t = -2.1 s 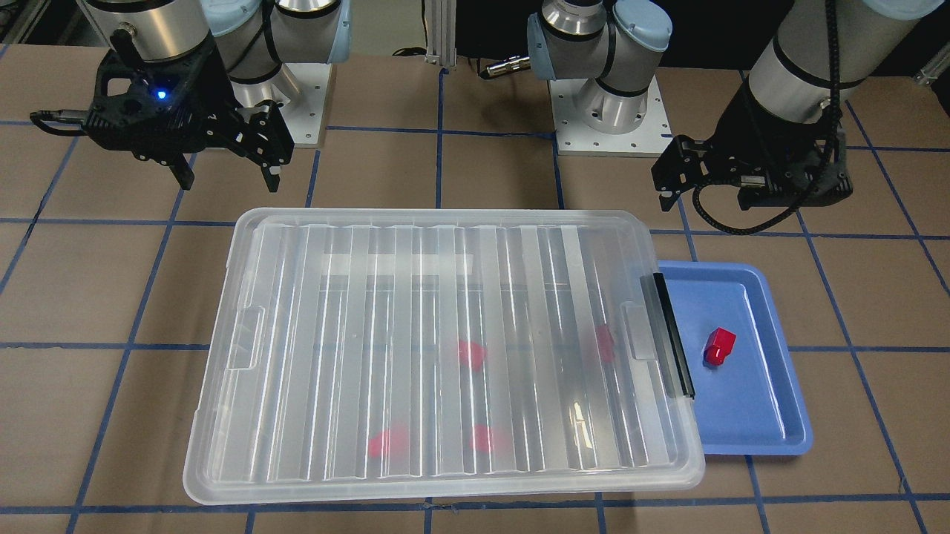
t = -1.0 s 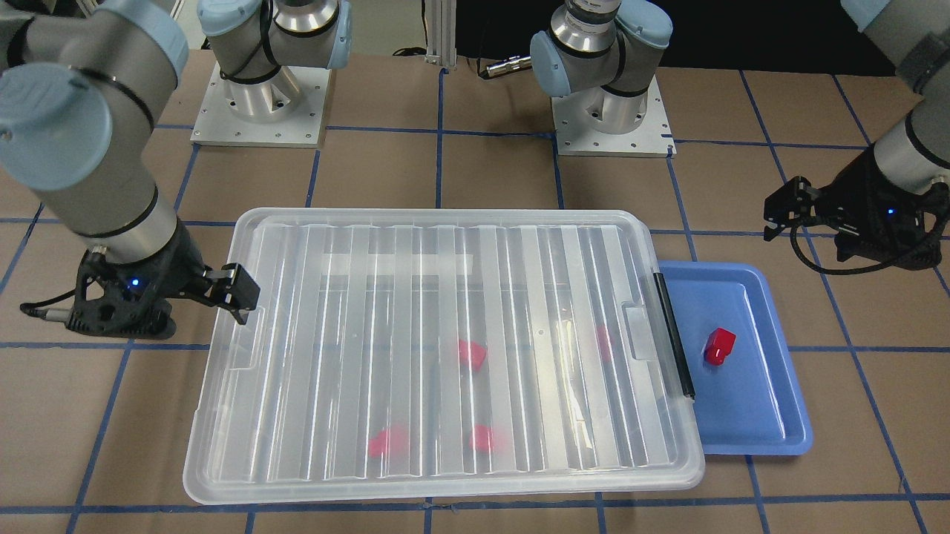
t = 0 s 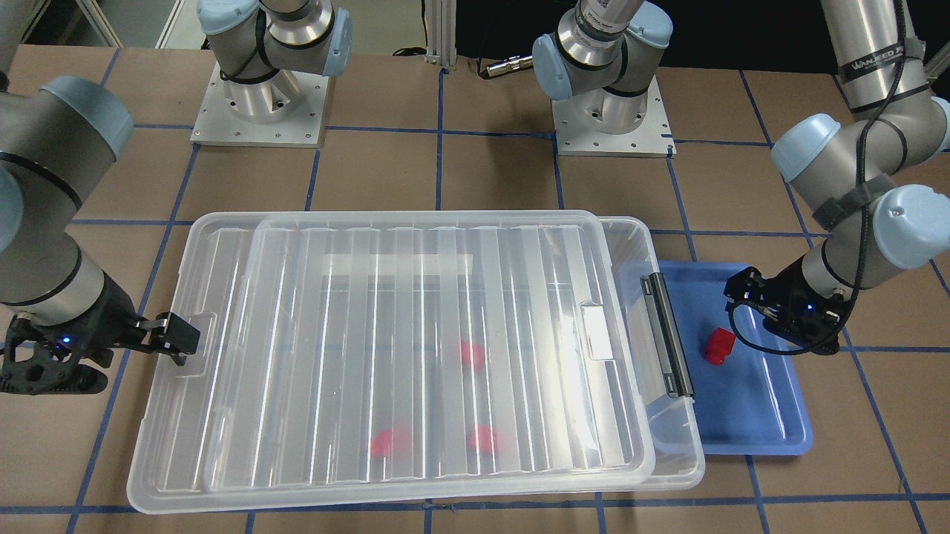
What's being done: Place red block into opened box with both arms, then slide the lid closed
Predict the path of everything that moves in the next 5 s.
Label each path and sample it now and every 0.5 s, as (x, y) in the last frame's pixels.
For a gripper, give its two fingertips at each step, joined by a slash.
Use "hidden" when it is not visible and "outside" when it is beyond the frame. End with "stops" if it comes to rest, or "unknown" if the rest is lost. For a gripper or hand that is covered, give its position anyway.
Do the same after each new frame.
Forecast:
clear plastic lid: (395, 355) (341, 352) (289, 350) (272, 348) (256, 346) stops
red block: (718, 346) (721, 348) (725, 350) (753, 343) (782, 335) (742, 325) (650, 313) (608, 323) (576, 334) (565, 338) (562, 337)
robot's left gripper: (780, 332)/(729, 308) (764, 352)/(715, 328) (746, 357)/(711, 338) (743, 355)/(728, 348) (778, 349)/(761, 342) (768, 313)/(748, 308) (654, 303)/(635, 301) (591, 317)/(574, 316) (575, 326)/(559, 326) (567, 329)/(552, 329) (563, 329)/(548, 328)
robot's right gripper: (183, 359)/(112, 360) (127, 358)/(54, 360) (72, 351)/outside (40, 344)/outside (25, 338)/outside (15, 318)/outside (65, 241)/outside (205, 210)/(120, 203) (259, 206)/(178, 197) stops

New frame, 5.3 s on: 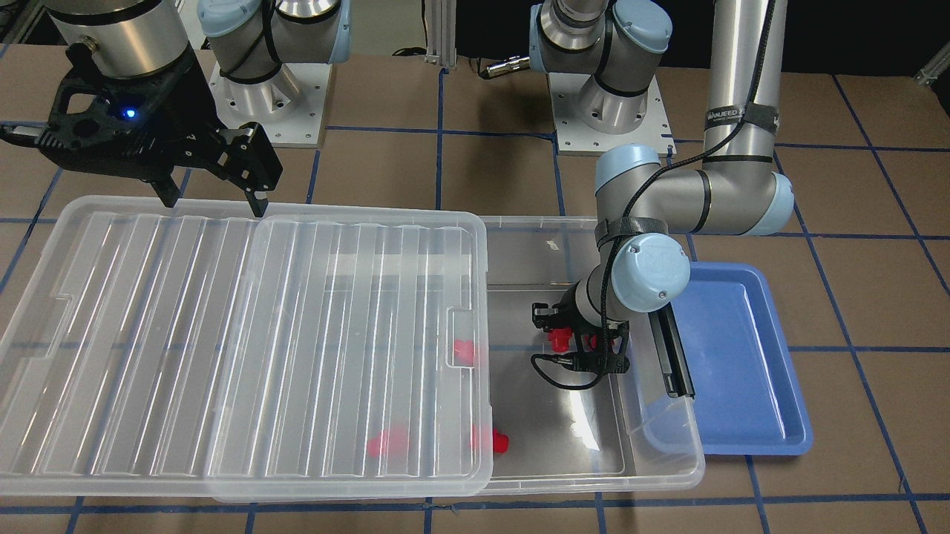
clear plastic lid: (249, 346) (249, 346) (249, 346) (249, 346) (249, 346) (252, 346) (263, 347) (274, 348) (294, 349) (346, 350) (398, 351)
robot's left gripper: (563, 327)/(548, 326) (582, 328)/(535, 325) (613, 327)/(555, 325) (685, 286)/(616, 286) (694, 232)/(623, 232) (693, 222)/(622, 222) (692, 225)/(622, 224) (692, 223)/(622, 222) (690, 217)/(621, 215) stops
robot's right gripper: (259, 211)/(178, 202) (258, 212)/(177, 203) (258, 214)/(177, 204) (253, 220)/(171, 212) (171, 232)/(83, 225) outside outside (5, 332)/outside (57, 343)/outside (116, 351)/(45, 352) (179, 352)/(109, 352)

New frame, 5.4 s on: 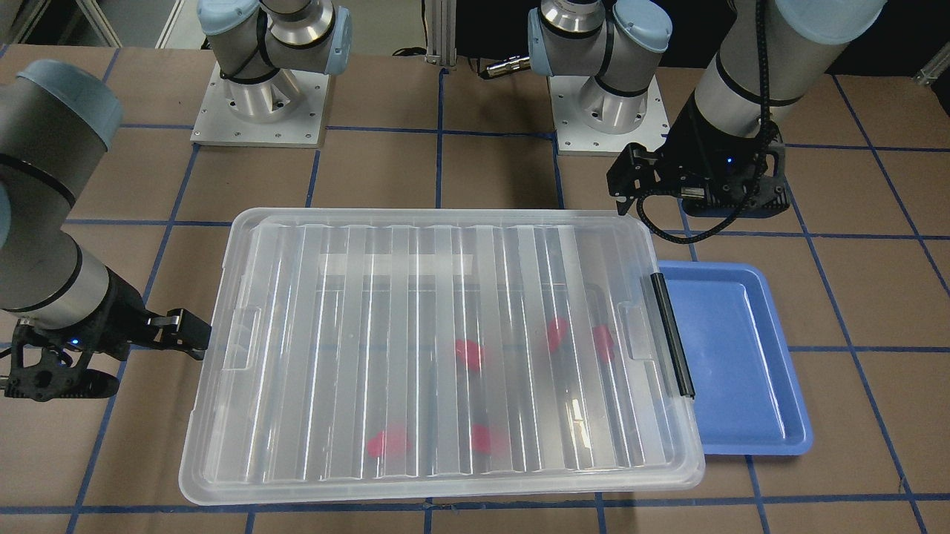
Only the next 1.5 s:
robot's right gripper: (199, 351)/(128, 352) (181, 345)/(104, 345) (216, 258)/(133, 254) (261, 209)/(183, 204)

